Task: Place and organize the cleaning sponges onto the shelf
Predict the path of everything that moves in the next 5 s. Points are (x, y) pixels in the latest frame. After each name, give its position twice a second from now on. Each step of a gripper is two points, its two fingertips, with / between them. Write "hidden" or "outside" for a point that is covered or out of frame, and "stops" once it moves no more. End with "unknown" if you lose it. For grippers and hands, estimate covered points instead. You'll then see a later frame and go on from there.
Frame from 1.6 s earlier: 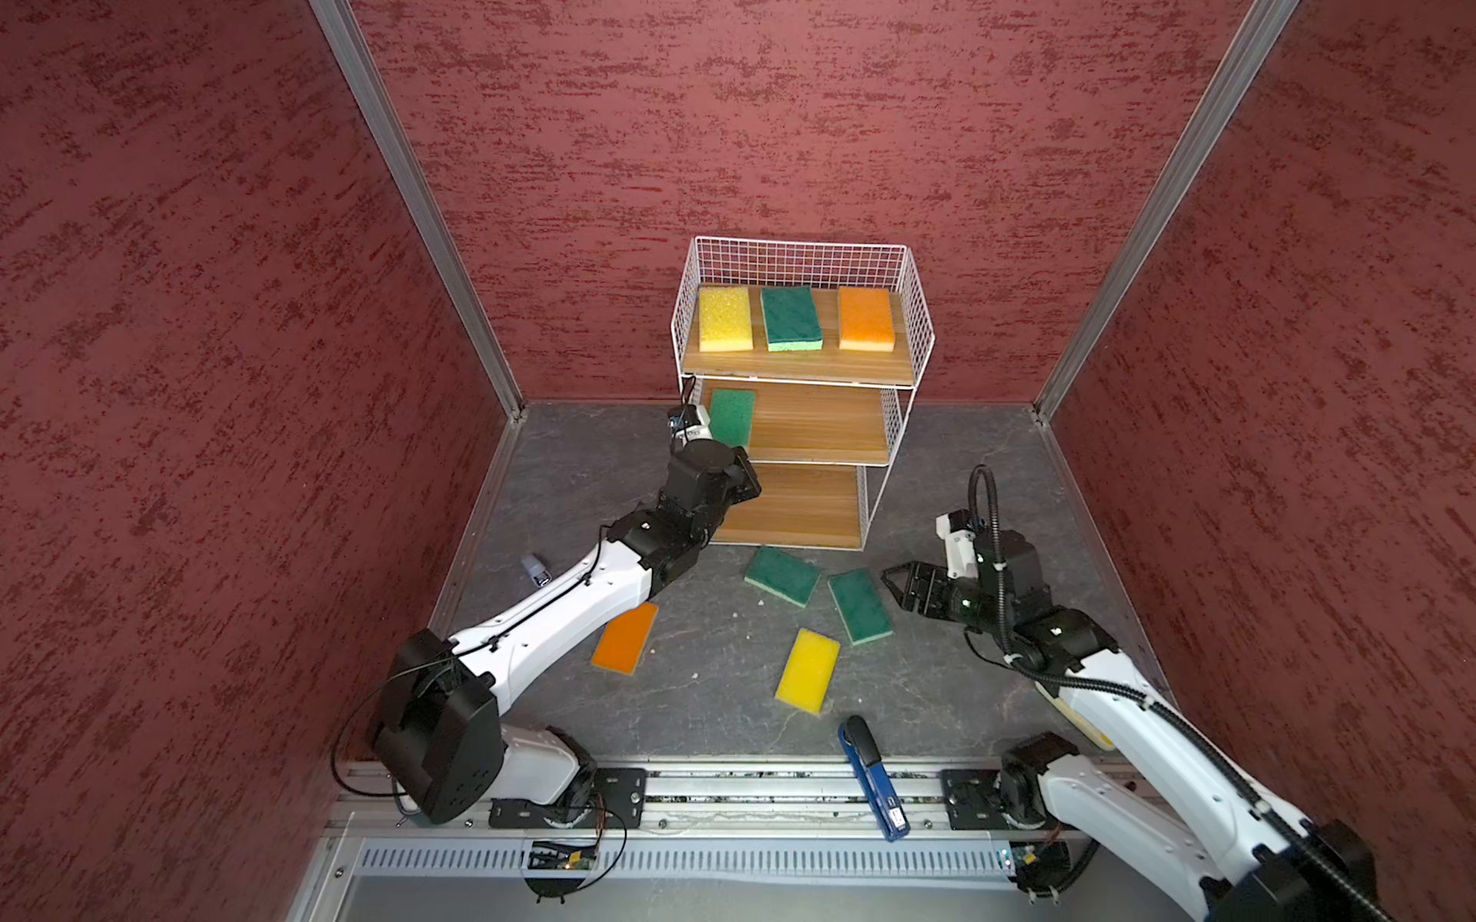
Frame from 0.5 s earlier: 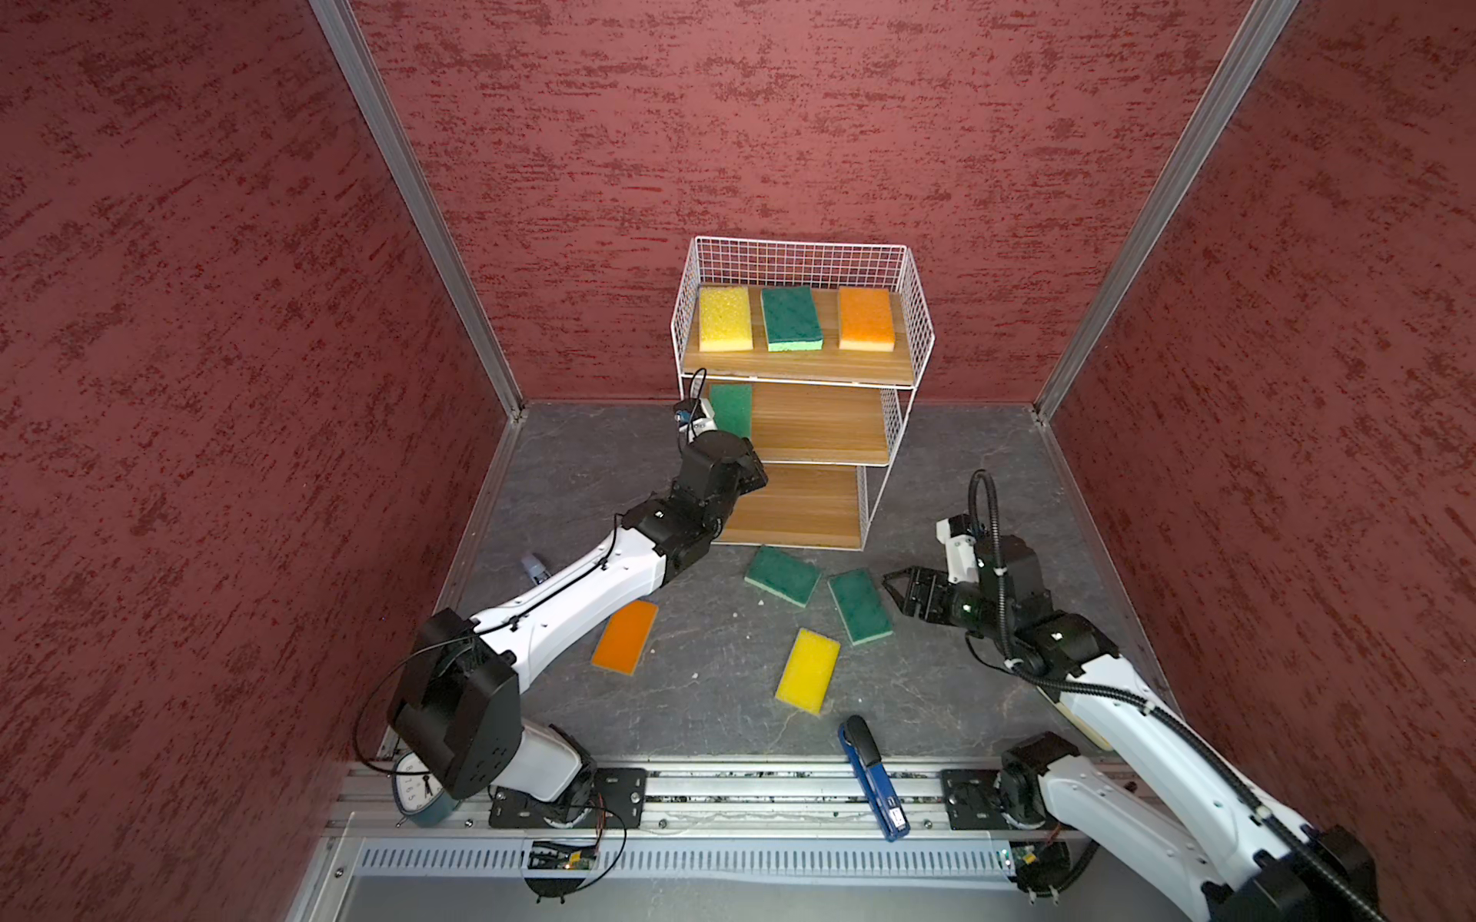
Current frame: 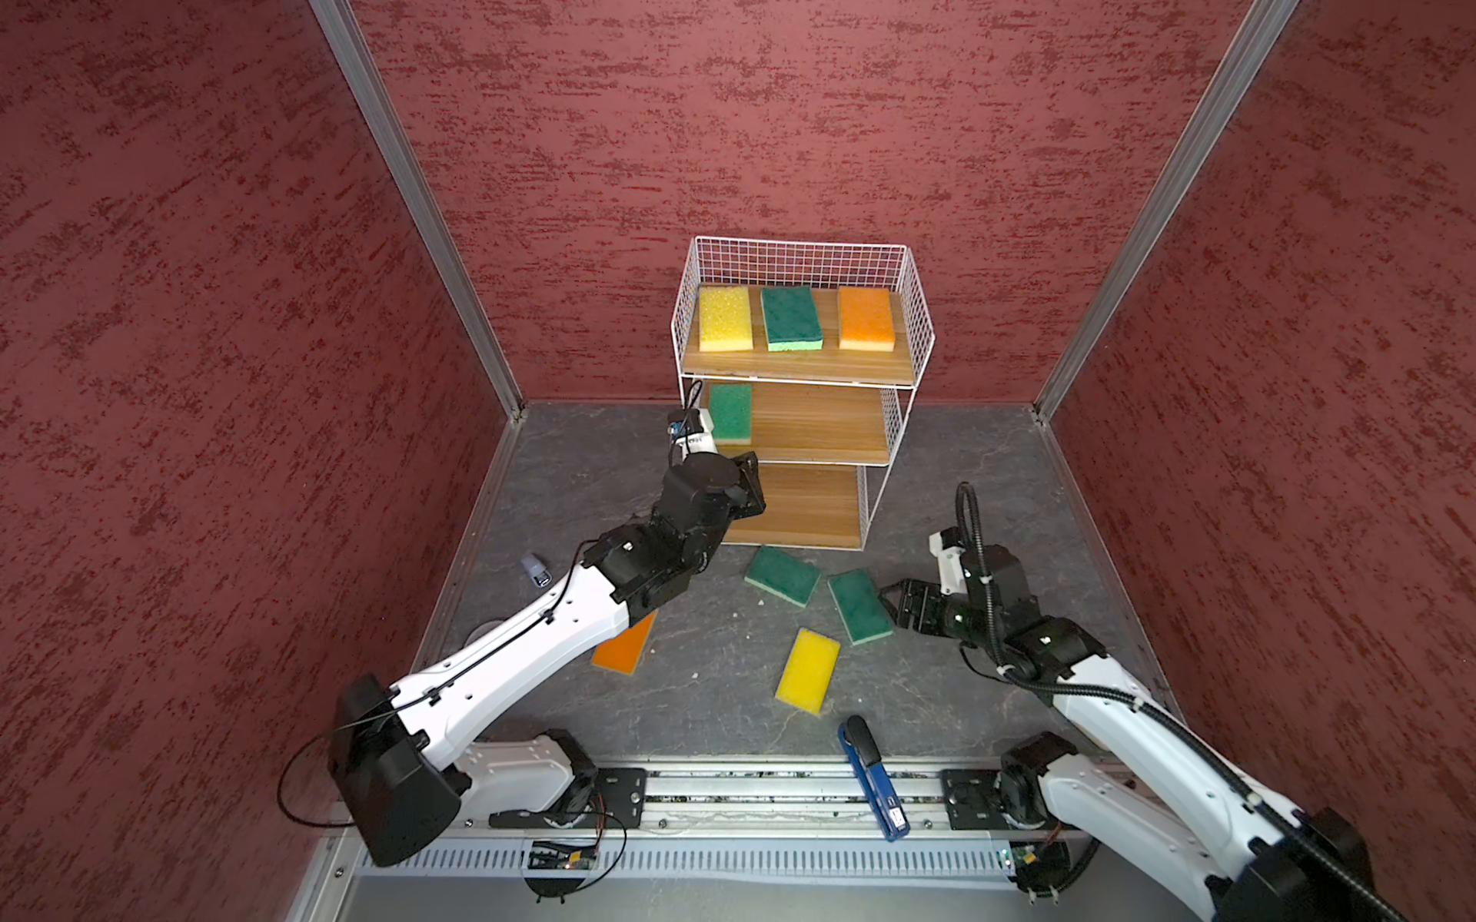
dark green sponge: (860, 606) (860, 606) (860, 606) (858, 606) (853, 606) (860, 602) (833, 512) (823, 469) (825, 446) (840, 434) (846, 417)
robot's left gripper: (731, 462)/(753, 456) (680, 533)/(719, 525) (644, 573)/(682, 561) (638, 583)/(675, 569) (642, 588)/(678, 574) (640, 586)/(675, 572) (631, 568)/(666, 555) (618, 553)/(654, 540) (620, 545)/(655, 533) stops
robot's right gripper: (878, 595)/(916, 602) (859, 629)/(905, 630) (845, 622)/(894, 616) (838, 628)/(883, 617) (836, 627)/(877, 618) (851, 627)/(881, 622) (821, 544)/(852, 542) (803, 501)/(836, 503) (807, 473)/(843, 476) (825, 467)/(863, 469) (834, 449)/(873, 450)

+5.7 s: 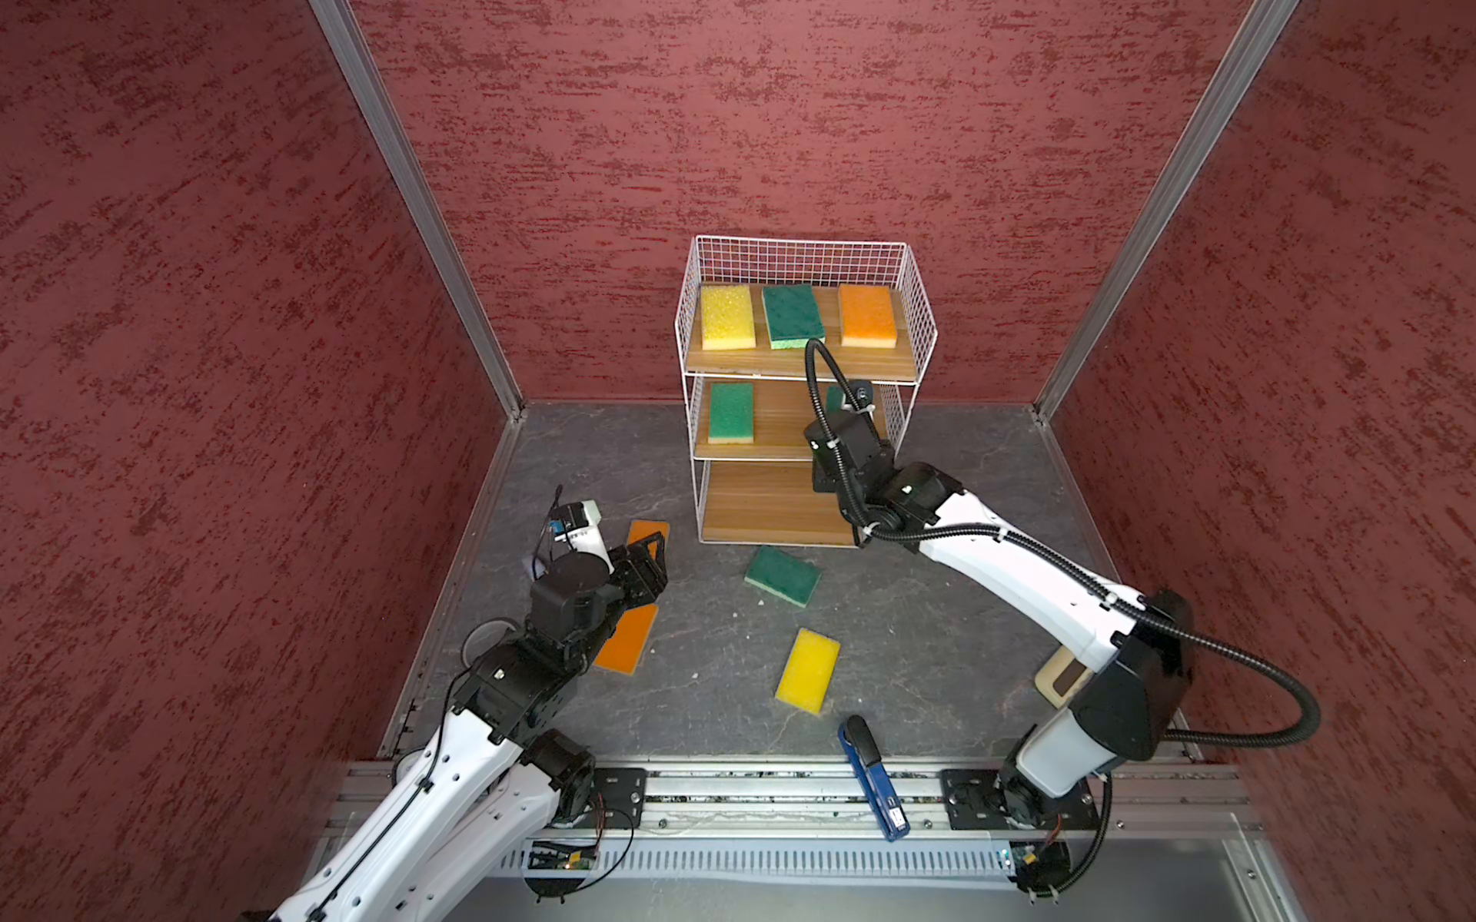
robot's right gripper: (830, 444)/(868, 445) (832, 443)/(868, 447) (830, 434)/(869, 438) (830, 437)/(874, 441) (829, 437)/(881, 440) (826, 442)/(877, 444) (848, 484)/(849, 484) (849, 472)/(850, 473) (846, 462)/(847, 462) (857, 451)/(857, 451) (855, 449)/(856, 449)

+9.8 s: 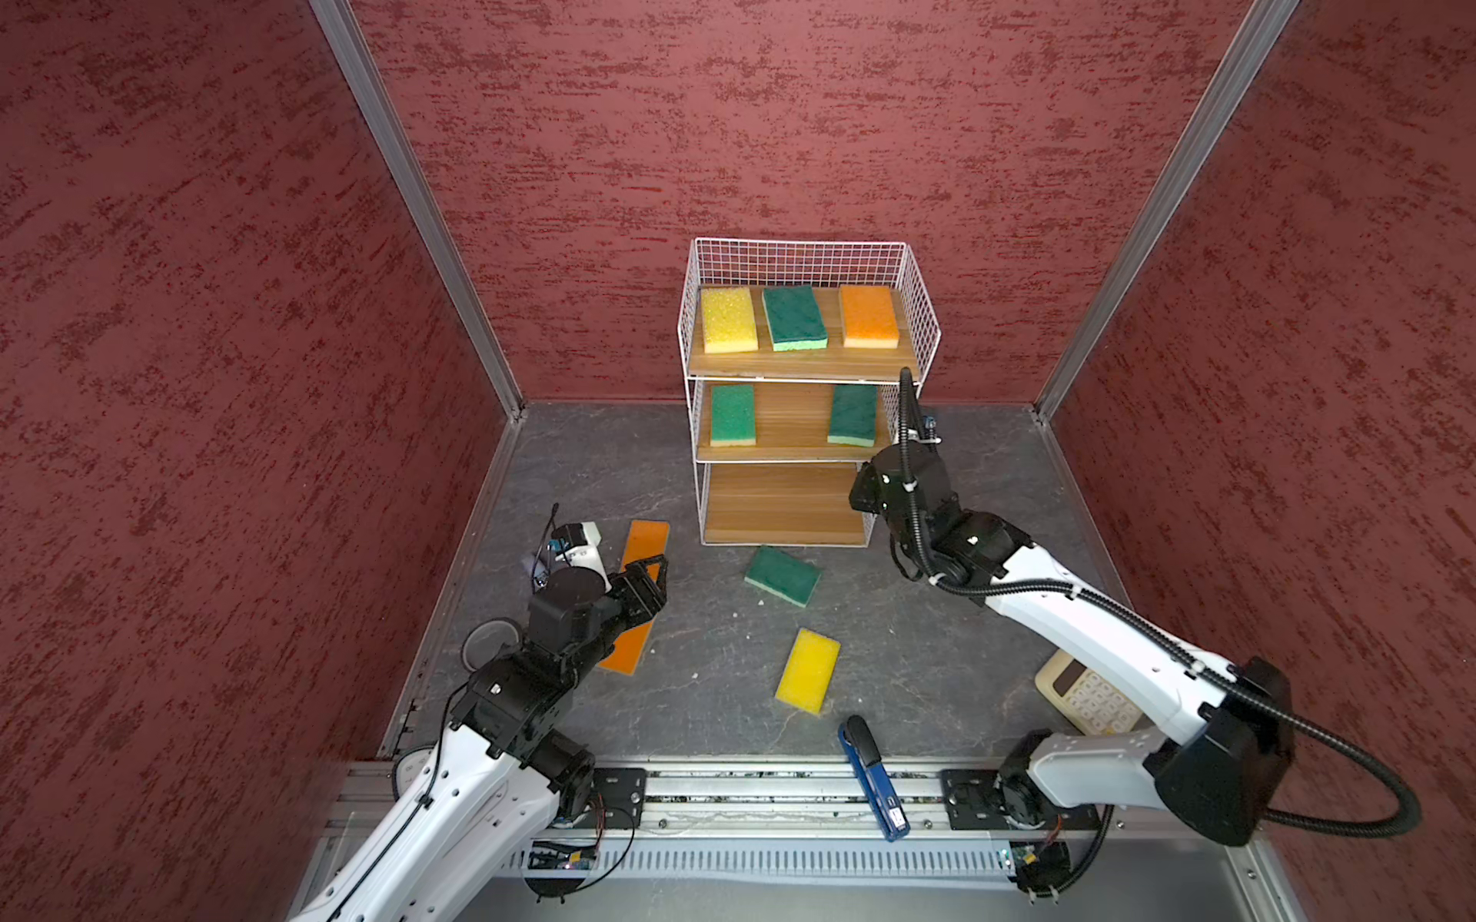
robot's left gripper: (636, 573)/(665, 560) (708, 549)/(717, 549) (799, 470)/(800, 470) (802, 433)/(803, 433) (823, 425)/(824, 425) (829, 417)/(830, 417) (832, 419)/(832, 419) (818, 435)/(828, 434) (766, 505)/(799, 508) (771, 649)/(819, 682) (778, 659)/(834, 697)
robot's right gripper: (876, 460)/(877, 460) (944, 488)/(945, 488) (970, 510)/(971, 510) (962, 512)/(962, 512) (955, 519)/(956, 519) (952, 523)/(953, 523) (952, 524)/(953, 525) (953, 524)/(954, 524) (940, 518)/(956, 522) (938, 491)/(964, 498) (938, 515)/(964, 523)

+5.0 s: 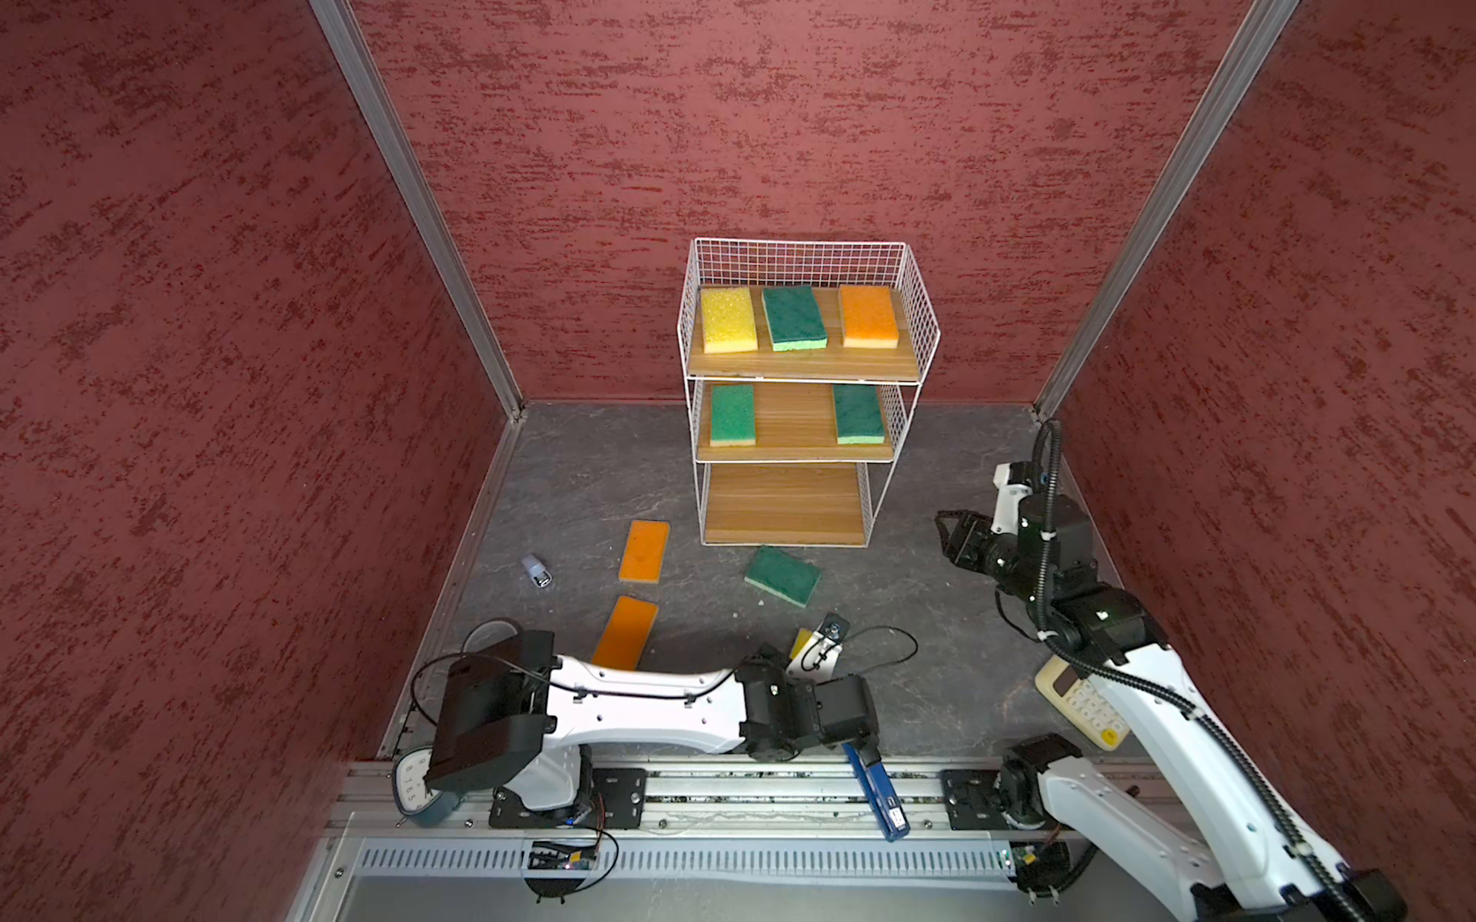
yellow sponge: (807, 671) (807, 671) (809, 668) (805, 657) (796, 636) (791, 505) (805, 439) (814, 416) (810, 410) (802, 410) (798, 411)
robot's left gripper: (778, 659)/(834, 697) (766, 681)/(820, 715) (772, 686)/(827, 717) (779, 688)/(814, 707) (765, 661)/(796, 673) (762, 549)/(798, 550) (787, 477)/(822, 478) (792, 453)/(826, 455) (786, 440)/(821, 441) stops

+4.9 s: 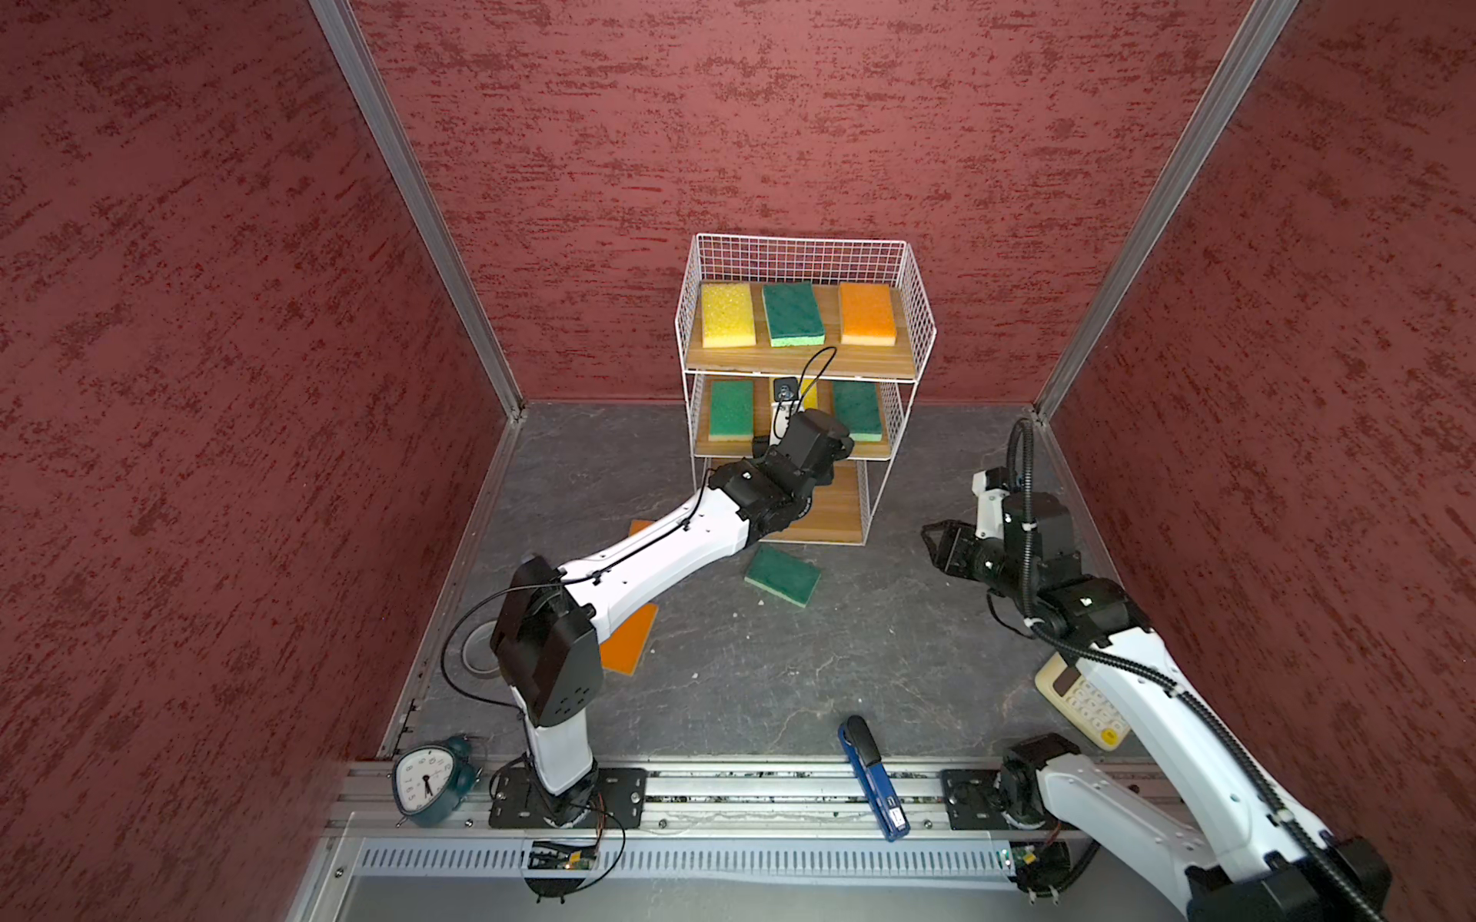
robot's left gripper: (776, 439)/(815, 437) (775, 440)/(823, 437) (771, 444)/(819, 442) (799, 458)/(800, 458) (808, 458)/(809, 458) (804, 453)/(805, 453) (802, 448)/(803, 448) (807, 442)/(807, 442) (802, 440)/(802, 440) (789, 464)/(817, 467) (653, 578)/(705, 572)
robot's right gripper: (923, 530)/(948, 536) (922, 529)/(947, 535) (929, 529)/(953, 534) (930, 532)/(953, 538) (929, 532)/(952, 538) (924, 533)/(947, 539) (922, 535)/(945, 540) (921, 536)/(944, 542) (918, 538)/(941, 544) (896, 563)/(919, 566) (861, 573)/(888, 576)

